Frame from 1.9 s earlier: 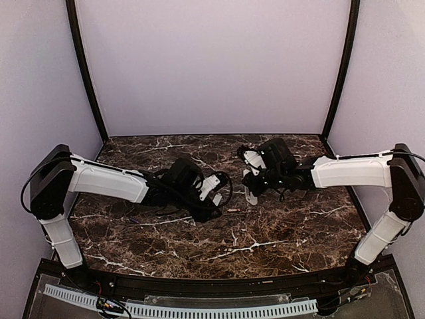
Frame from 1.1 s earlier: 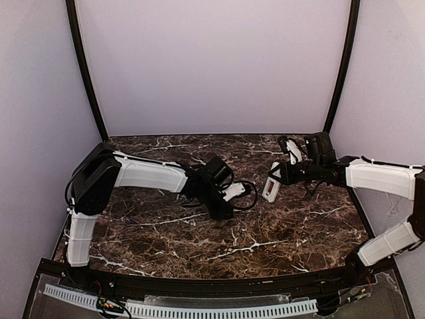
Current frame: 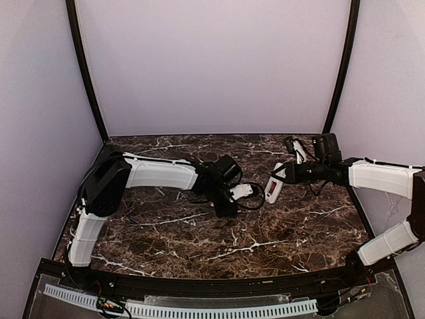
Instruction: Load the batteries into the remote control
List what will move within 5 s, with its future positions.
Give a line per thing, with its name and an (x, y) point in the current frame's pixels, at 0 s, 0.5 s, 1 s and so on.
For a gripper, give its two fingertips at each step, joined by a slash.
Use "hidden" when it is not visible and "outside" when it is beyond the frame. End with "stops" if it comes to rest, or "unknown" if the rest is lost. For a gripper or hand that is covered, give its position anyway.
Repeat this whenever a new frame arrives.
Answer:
white remote control: (275, 183) (269, 186) (262, 193) (252, 203) (249, 207) (248, 209) (246, 211) (245, 210) (245, 209) (244, 209) (242, 211)
left gripper: (230, 215)/(236, 211) (228, 213)/(232, 210) (232, 208)/(235, 205) (236, 208)/(239, 204) (236, 210)/(240, 206) (236, 212)/(239, 208) stops
right gripper: (272, 175)/(280, 169) (267, 176)/(276, 172) (260, 183)/(269, 179) (251, 192)/(260, 189) (248, 196)/(258, 193) (247, 198)/(257, 196) (246, 201)/(256, 198) (245, 200)/(255, 197) stops

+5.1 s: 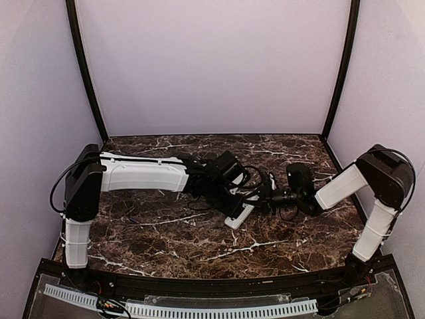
white remote control: (242, 211) (242, 212) (241, 217) (239, 220) (237, 224) (237, 225) (236, 225) (236, 226) (235, 227) (239, 209) (242, 192)
copper-colored battery: hidden hidden (237, 218) hidden hidden hidden hidden hidden hidden hidden (239, 198)
left gripper: (238, 215)/(242, 211) (238, 215)/(243, 209) (223, 212)/(227, 208) (228, 224)/(231, 219) (233, 236)/(236, 230) (233, 237)/(236, 231) (233, 238)/(236, 231) (233, 238)/(236, 232) (233, 238)/(236, 232) (216, 225)/(222, 218) (202, 213)/(208, 206)
right gripper: (242, 201)/(252, 198) (242, 202)/(252, 199) (240, 205)/(250, 202) (239, 208)/(248, 205) (238, 212)/(246, 209) (238, 212)/(246, 209) (237, 213)/(246, 209) (236, 214)/(245, 210) (236, 215)/(244, 211) (235, 200)/(244, 197) (234, 186)/(243, 183)

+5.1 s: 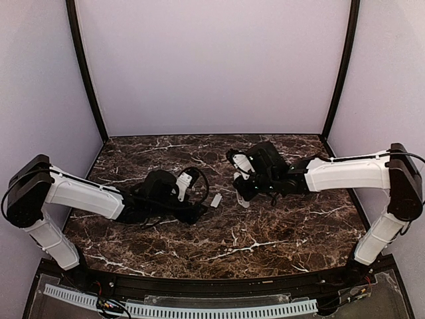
white remote control: (242, 190) (249, 179) (249, 176) (243, 183) (243, 188) (242, 198) (241, 209) (241, 212) (242, 212) (260, 196) (277, 184)
left gripper: (202, 214)/(208, 207) (206, 216)/(212, 209) (219, 213)/(225, 205) (238, 206)/(245, 199) (241, 208)/(247, 202) (241, 213)/(246, 204) (242, 218)/(245, 206) (242, 219)/(245, 207) (244, 219)/(247, 207) (230, 214)/(234, 204) (224, 211)/(229, 206)
right gripper: (234, 185)/(242, 182) (242, 173)/(250, 171) (244, 169)/(253, 166) (240, 174)/(249, 170) (242, 179)/(250, 176) (245, 193)/(251, 189) (247, 207)/(251, 202) (248, 211)/(252, 205) (248, 214)/(252, 207) (264, 199)/(268, 194) (279, 188)/(283, 184)

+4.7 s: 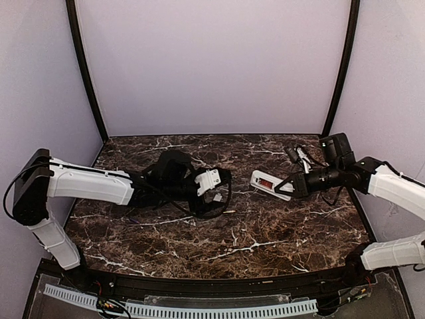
white remote control: (272, 185) (281, 182) (286, 182) (283, 184) (272, 193) (252, 211) (246, 213) (244, 215) stops
left gripper: (220, 210)/(224, 203) (227, 212)/(233, 209) (224, 215)/(230, 211) (223, 215)/(229, 211) (218, 212)/(222, 209) (234, 210)/(236, 207) (240, 214)/(241, 211) (240, 216)/(242, 213) stops
right gripper: (275, 190)/(279, 185) (282, 187)/(287, 182) (286, 186)/(290, 181) (284, 188)/(289, 183) (274, 196)/(279, 192) (256, 213)/(260, 208) (250, 214)/(253, 209) (249, 216)/(252, 211) stops

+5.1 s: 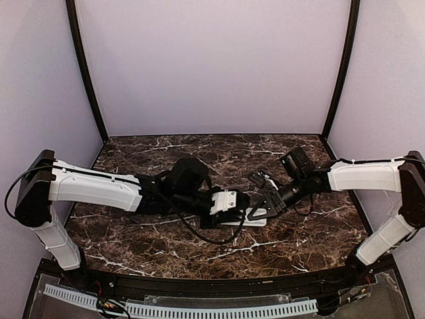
white remote control: (243, 217) (242, 216) (241, 216) (240, 217) (237, 208) stops
copper-colored battery: hidden hidden hidden (233, 215) (230, 206) (230, 206) (230, 206) hidden hidden hidden hidden
left gripper: (238, 219)/(240, 215) (238, 223)/(240, 215) (234, 221)/(237, 210) (226, 202)/(231, 198) (218, 207)/(221, 204) (229, 210)/(231, 207) (236, 210)/(238, 207) (238, 210)/(240, 207) (236, 210)/(238, 208) stops
right gripper: (248, 218)/(252, 213) (247, 217)/(250, 213) (246, 217)/(249, 213) (245, 219)/(248, 214) (242, 210)/(245, 206) stops

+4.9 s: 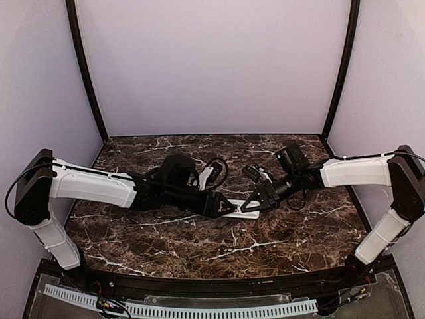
left gripper: (234, 211)/(236, 208) (234, 209)/(236, 206) (235, 208)/(237, 205) (236, 208)/(238, 205) (236, 209)/(238, 206) (237, 208)/(239, 205) (238, 208)/(240, 205) (238, 208)/(240, 205) (235, 208)/(237, 205) (228, 199)/(232, 196) (211, 185)/(214, 182)

